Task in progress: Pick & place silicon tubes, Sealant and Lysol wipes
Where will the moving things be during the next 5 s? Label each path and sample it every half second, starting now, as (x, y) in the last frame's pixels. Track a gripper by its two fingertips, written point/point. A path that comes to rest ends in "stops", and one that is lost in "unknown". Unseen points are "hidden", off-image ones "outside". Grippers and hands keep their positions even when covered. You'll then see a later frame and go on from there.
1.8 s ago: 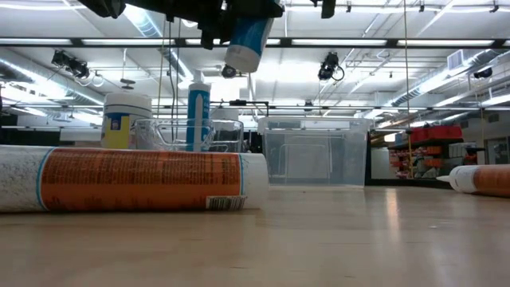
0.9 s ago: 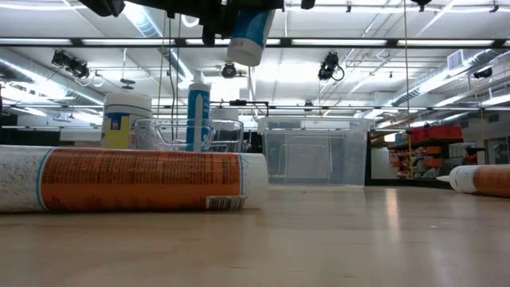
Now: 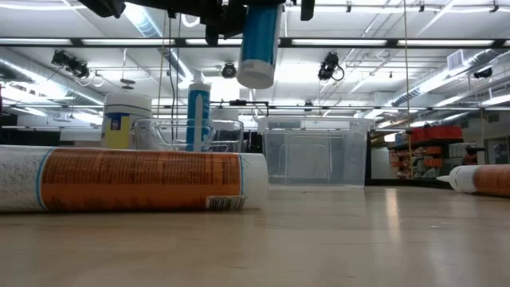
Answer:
blue silicone sealant tube: (264, 24) (267, 27) (262, 37) (225, 49) (200, 45) (186, 68) (178, 86) (190, 95) (205, 108) (209, 121) (209, 126)
robot's left gripper: (275, 19)/outside (281, 12)/outside (279, 19)/outside (234, 34)/(239, 18) (212, 29)/(218, 18) (198, 60)/(207, 54) (184, 73)/(192, 66) (197, 81)/(205, 75) (215, 94)/(224, 90) (215, 109)/(224, 105) (214, 112)/(224, 108)
robot's right gripper: outside outside outside outside (271, 7)/(279, 25) (293, 58)/(297, 64) (295, 67)/(295, 68) (291, 74)/(291, 75) stops

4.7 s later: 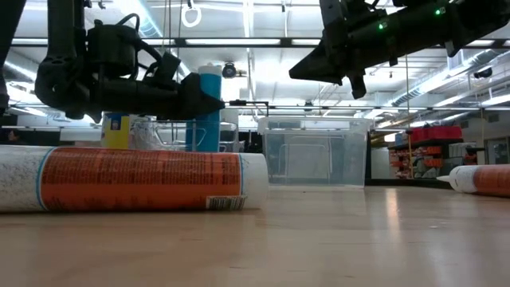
robot's left gripper: (214, 109)/(224, 106) (215, 113)/(225, 109) (215, 113)/(225, 109) (215, 120)/(226, 115) (214, 124)/(227, 118) (215, 121)/(228, 117) (213, 108)/(227, 103) (211, 89)/(224, 83) (206, 66)/(220, 59) (197, 24)/(203, 16) (121, 37)/(72, 23)

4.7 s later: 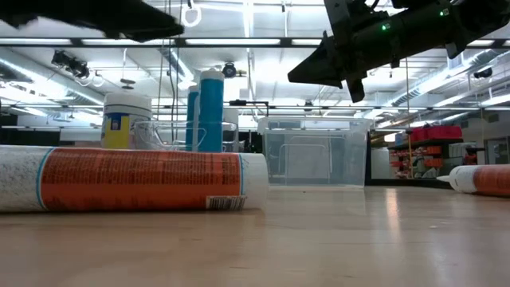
blue silicone sealant tube: hidden hidden hidden hidden hidden hidden hidden hidden (0, 148) (31, 86) (96, 32)
orange and white sealant tube: (112, 179) (112, 179) (112, 179) (112, 179) (112, 179) (113, 179) (120, 179) (135, 178) (149, 177) (158, 177) (161, 177)
robot's left gripper: (183, 31)/(174, 24) (82, 60)/(14, 49) outside outside outside outside outside outside outside outside (113, 49)/(91, 47)
robot's right gripper: (289, 78)/(289, 78) (289, 79)/(289, 80) (289, 81)/(289, 82) (289, 82)/(290, 82) (289, 81)/(290, 82) (289, 81)/(289, 82) (289, 81)/(290, 82) (289, 81)/(290, 82) (289, 81)/(290, 82) (289, 68)/(289, 70) (290, 24)/(290, 41)

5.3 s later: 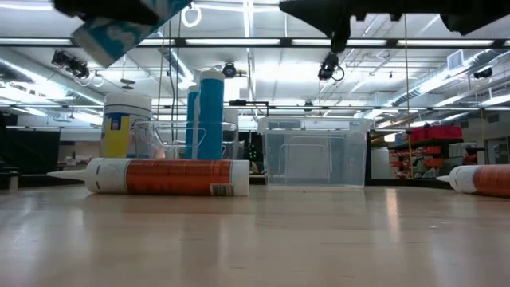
blue silicone sealant tube: (146, 8) (161, 4) (176, 2) (185, 2) (188, 7) (194, 20) (199, 30) (199, 34) (189, 34) (169, 34) (166, 48)
robot's left gripper: (159, 25)/(159, 18) (185, 15)/(191, 4) (194, 10)/outside (206, 13)/outside (206, 13)/outside (224, 8)/outside (232, 14)/outside (232, 10)/outside (220, 4)/outside (184, 6)/outside (178, 42)/(186, 33)
robot's right gripper: outside/(281, 5) outside outside outside outside outside outside outside outside (240, 1)/(250, 18) (270, 44)/(272, 46)

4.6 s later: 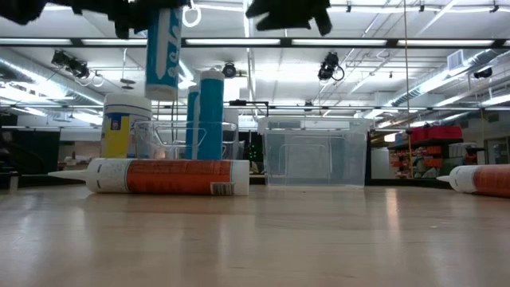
blue silicone sealant tube: (165, 34) (166, 52) (167, 69) (170, 62) (175, 79) (180, 92) (184, 99) (185, 102) (186, 106) (177, 115) (175, 118)
robot's left gripper: (182, 15)/(187, 2) (179, 46)/(187, 36) (180, 57)/(185, 49) (187, 46)/(185, 39) (191, 59)/(188, 52) (198, 74)/(196, 69) (203, 80)/(200, 73) (204, 87)/(201, 81) (205, 94)/(201, 88) (194, 104)/(190, 99) (194, 97)/(191, 92)
robot's right gripper: (248, 17)/(258, 28) (271, 45)/(272, 45) (270, 49)/(270, 49) (270, 52)/(270, 52) (270, 52)/(270, 52) (270, 55)/(270, 55) (273, 59)/(273, 59) (269, 66)/(269, 66) stops

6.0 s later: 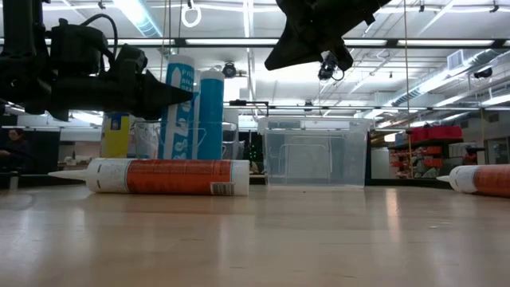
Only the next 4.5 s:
robot's left gripper: (194, 103)/(193, 97) (193, 104)/(193, 97) (196, 112)/(195, 106) (199, 113)/(199, 107) (199, 118)/(197, 112) (199, 119)/(197, 108) (199, 121)/(197, 104) (199, 121)/(197, 104) (199, 100)/(196, 80) (196, 81)/(194, 60)

